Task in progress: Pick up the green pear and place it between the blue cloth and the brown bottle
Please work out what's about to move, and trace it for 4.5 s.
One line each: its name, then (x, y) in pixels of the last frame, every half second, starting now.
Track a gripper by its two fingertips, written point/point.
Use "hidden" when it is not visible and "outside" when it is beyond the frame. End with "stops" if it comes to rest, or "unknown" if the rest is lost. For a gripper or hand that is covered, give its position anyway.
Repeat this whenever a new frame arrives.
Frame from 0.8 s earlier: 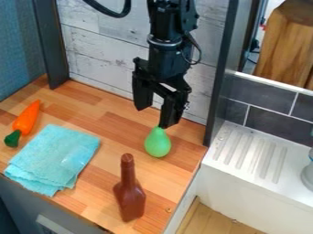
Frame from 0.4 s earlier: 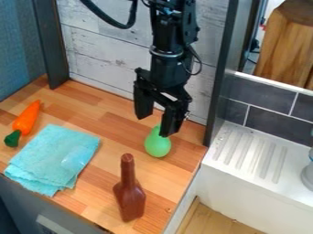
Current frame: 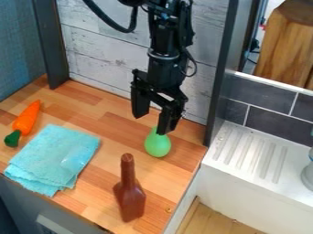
green pear: (158, 143) (158, 143) (153, 142) (140, 138) (128, 134) (114, 143) (100, 160) (89, 173) stops
black robot gripper: (139, 116)/(163, 133) (142, 124)/(165, 140) (138, 128)/(161, 143) (125, 128)/(145, 140) (113, 127)/(130, 136) (98, 137)/(114, 144) (83, 153)/(98, 160) (71, 161)/(88, 168) (72, 131)/(100, 143) (38, 88)/(69, 97)

